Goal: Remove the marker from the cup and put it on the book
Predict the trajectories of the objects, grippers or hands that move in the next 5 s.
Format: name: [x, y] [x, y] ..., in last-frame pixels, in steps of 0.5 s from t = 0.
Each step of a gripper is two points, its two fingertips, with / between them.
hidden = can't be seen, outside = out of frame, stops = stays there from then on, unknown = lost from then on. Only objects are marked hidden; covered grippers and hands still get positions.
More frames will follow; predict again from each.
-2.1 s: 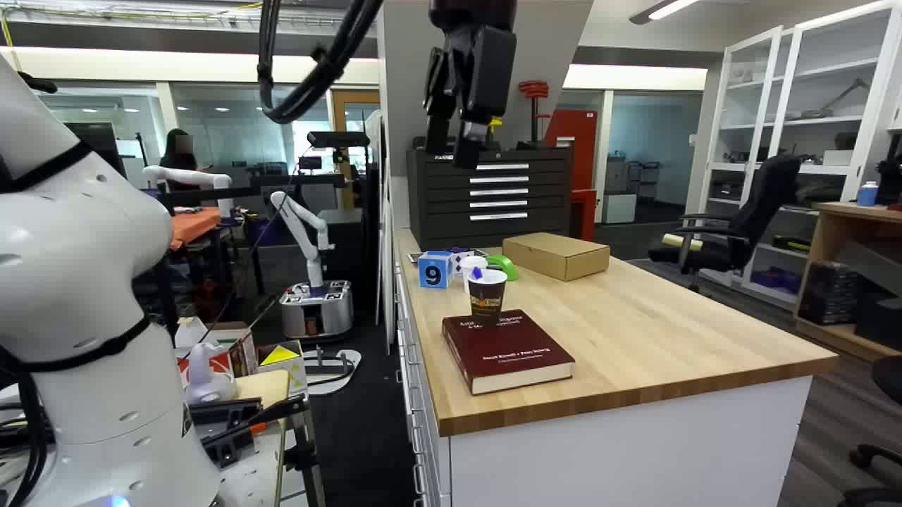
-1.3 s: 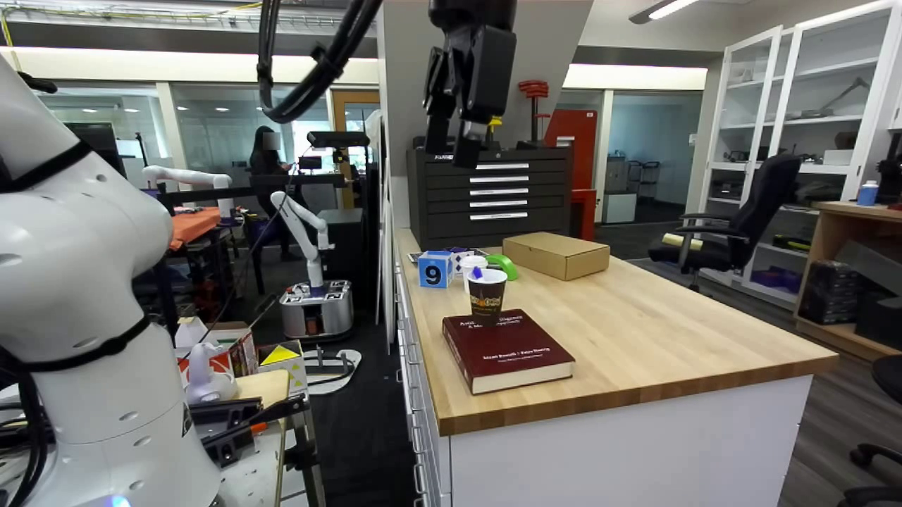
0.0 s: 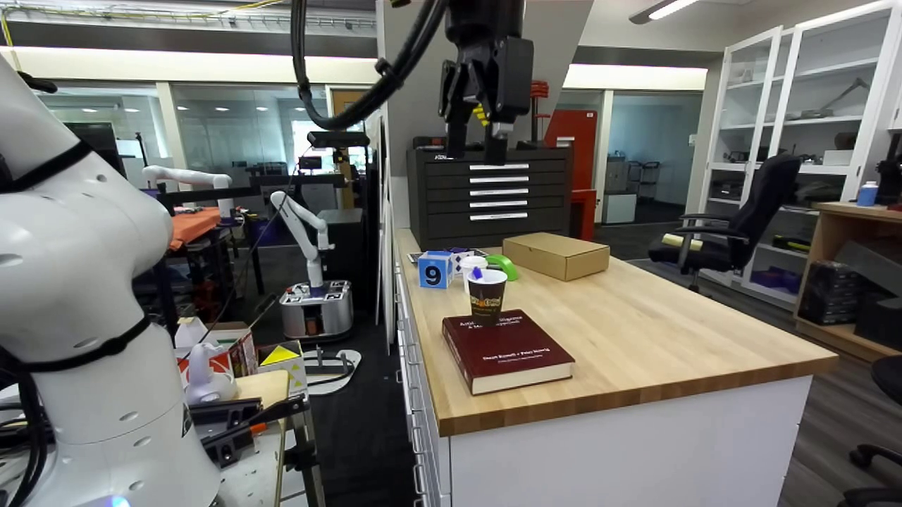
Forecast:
gripper: [492, 164]/[456, 159] [509, 174]/[467, 173] [504, 187]/[462, 189] [501, 198]/[459, 199] [501, 199]/[459, 200] [504, 205]/[464, 204] [502, 221]/[464, 219] [502, 229]/[465, 227] [501, 236]/[465, 233] [502, 236]/[466, 233] [494, 241]/[459, 237]

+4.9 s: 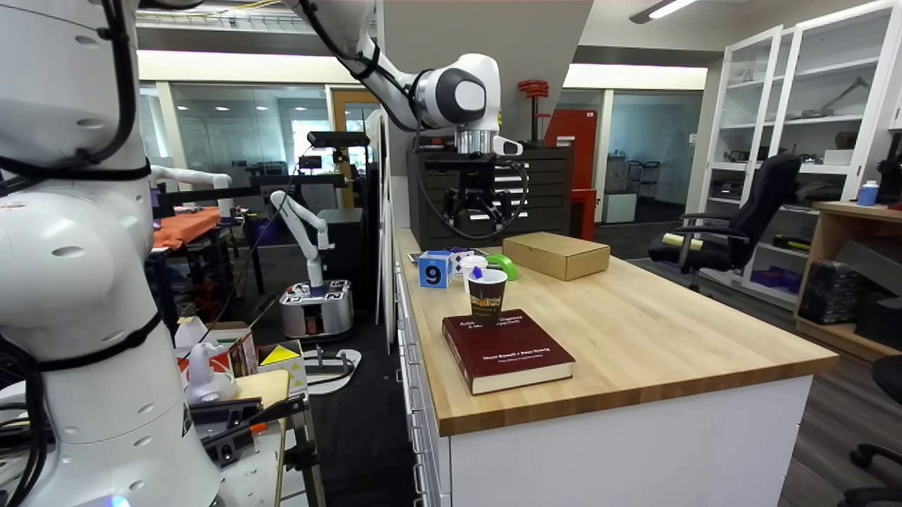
gripper: [495, 240]/[460, 237] [487, 245]/[452, 241] [482, 263]/[448, 257] [483, 271]/[449, 264] [490, 272]/[456, 266] [493, 271]/[459, 266] [489, 275]/[466, 271] [484, 274]/[475, 272] [485, 271]/[478, 270] [488, 271]/[481, 270] [489, 258]/[481, 257]

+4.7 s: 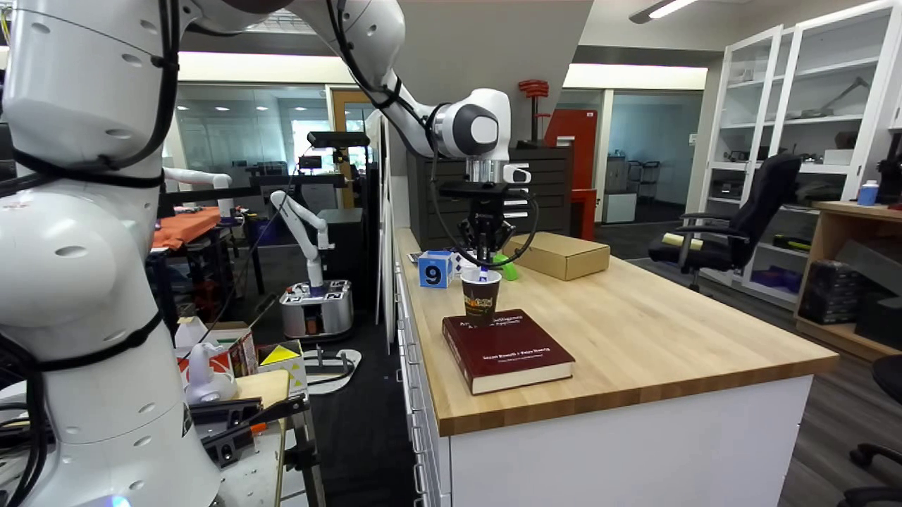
blue and white marker: [482, 289] [481, 269] [484, 249] [491, 242] [500, 244] [492, 270] [483, 296] [483, 317] [490, 329] [495, 338] [500, 346]
gripper: [489, 267]/[482, 266] [487, 249]/[480, 249] [488, 229]/[481, 228] [496, 216]/[488, 216] [507, 228]/[500, 228] [502, 246]/[494, 245] [494, 274]/[487, 272] [499, 297]/[492, 293] [510, 309]/[503, 305] [516, 321]/[510, 317] [521, 332]/[509, 323]

